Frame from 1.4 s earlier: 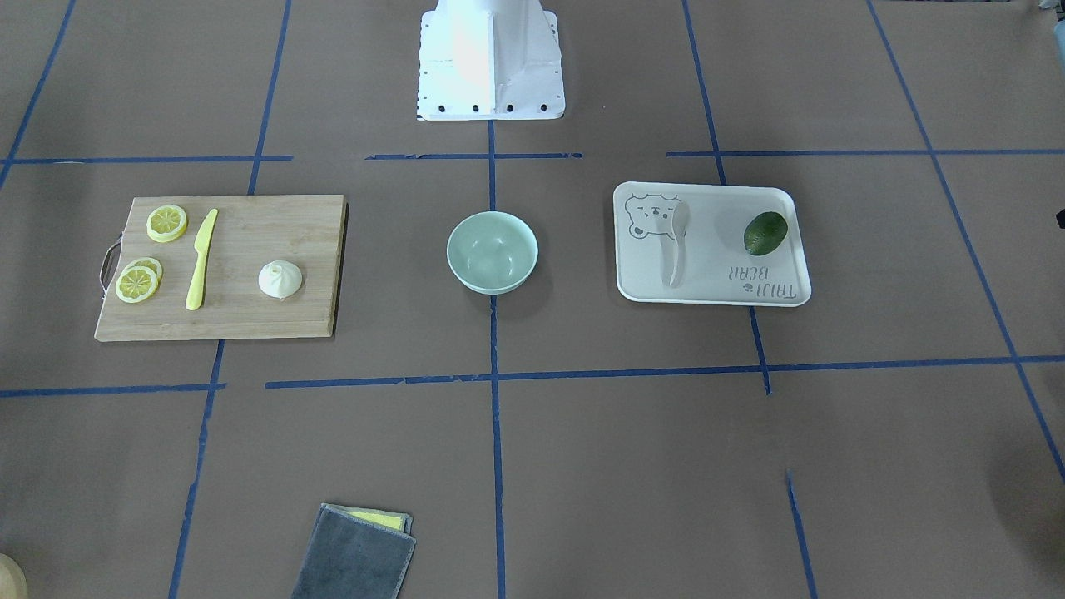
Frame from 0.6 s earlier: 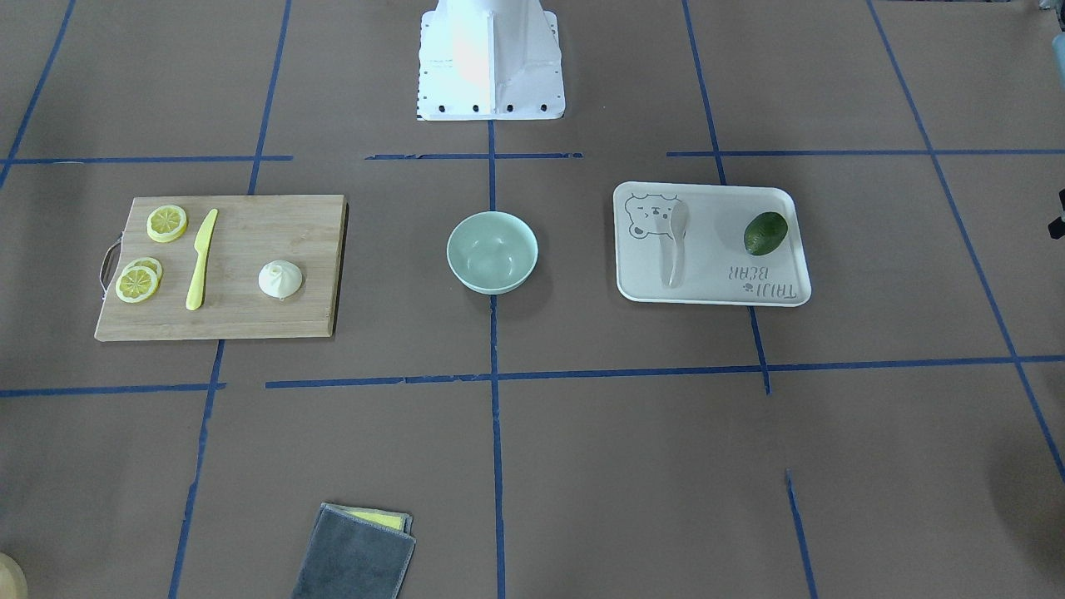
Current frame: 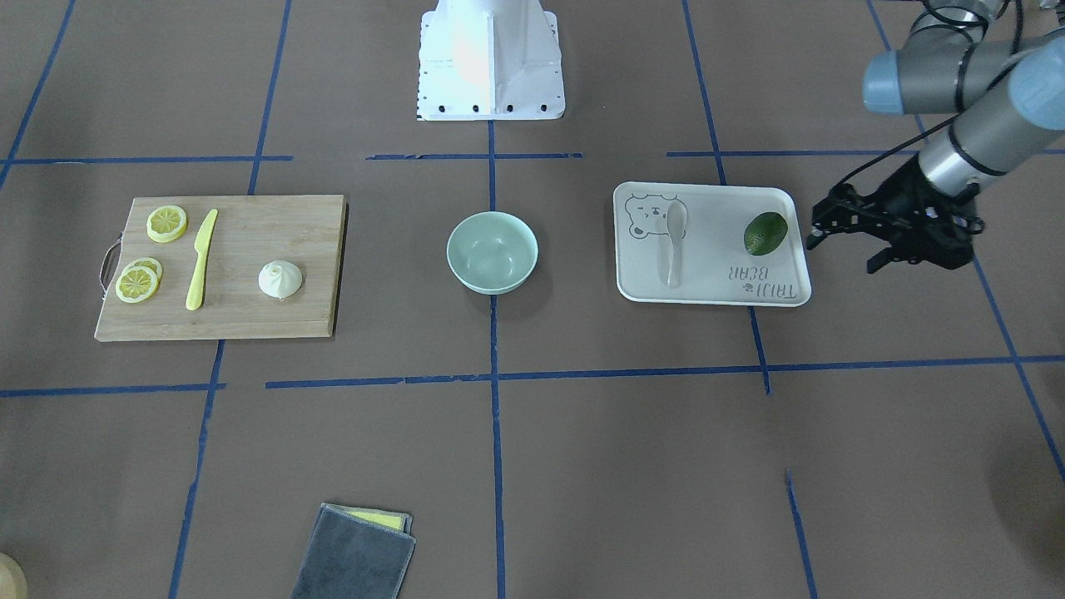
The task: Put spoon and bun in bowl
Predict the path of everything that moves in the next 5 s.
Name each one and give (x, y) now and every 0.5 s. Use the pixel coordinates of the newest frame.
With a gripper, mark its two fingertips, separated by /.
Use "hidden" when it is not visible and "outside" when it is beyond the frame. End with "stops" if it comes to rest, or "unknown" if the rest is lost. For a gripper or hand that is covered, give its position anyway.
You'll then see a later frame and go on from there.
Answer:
white spoon: (676, 240) (676, 240) (676, 240) (676, 240) (673, 239) (642, 230) (577, 245) (512, 262) (494, 269) stops
robot's left gripper: (869, 267)/(812, 245) (728, 259)/(676, 243) (708, 269)/(659, 259) (694, 272)/(655, 264) (679, 270)/(668, 268) (637, 262)/(625, 259) (528, 260)/(516, 257) (494, 281)/(482, 277) (517, 285)/(492, 277) (615, 298)/(560, 276) (717, 299)/(659, 274)
robot's right gripper: outside outside outside outside outside outside outside outside (18, 233)/outside (139, 240)/(79, 250) (259, 249)/(202, 253)

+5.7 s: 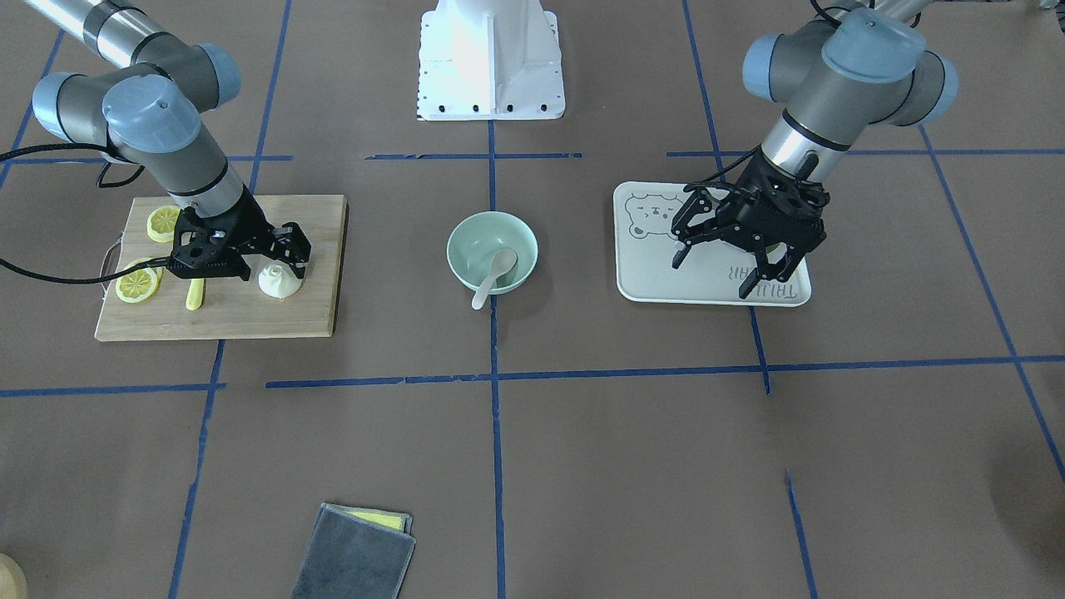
white bun: (280, 280) (284, 281) (333, 268) (410, 246) (442, 244) (469, 243) (485, 246) (481, 254) (478, 262) stops
robot's left gripper: (740, 294)/(679, 267) (740, 293)/(680, 266) (766, 288)/(703, 260) (863, 280)/(795, 251) (891, 279)/(822, 249) (892, 279)/(823, 250) (893, 281)/(824, 251) (915, 278)/(846, 248) outside/(987, 241) outside outside/(1060, 198)
robot's right gripper: (301, 273)/(249, 275) (302, 280)/(269, 282) (329, 277)/(298, 279) (426, 249)/(396, 248) (482, 227)/(453, 226) (498, 235)/(469, 233) (511, 230)/(457, 226) (441, 226)/(386, 222) (216, 253)/(151, 253) outside outside

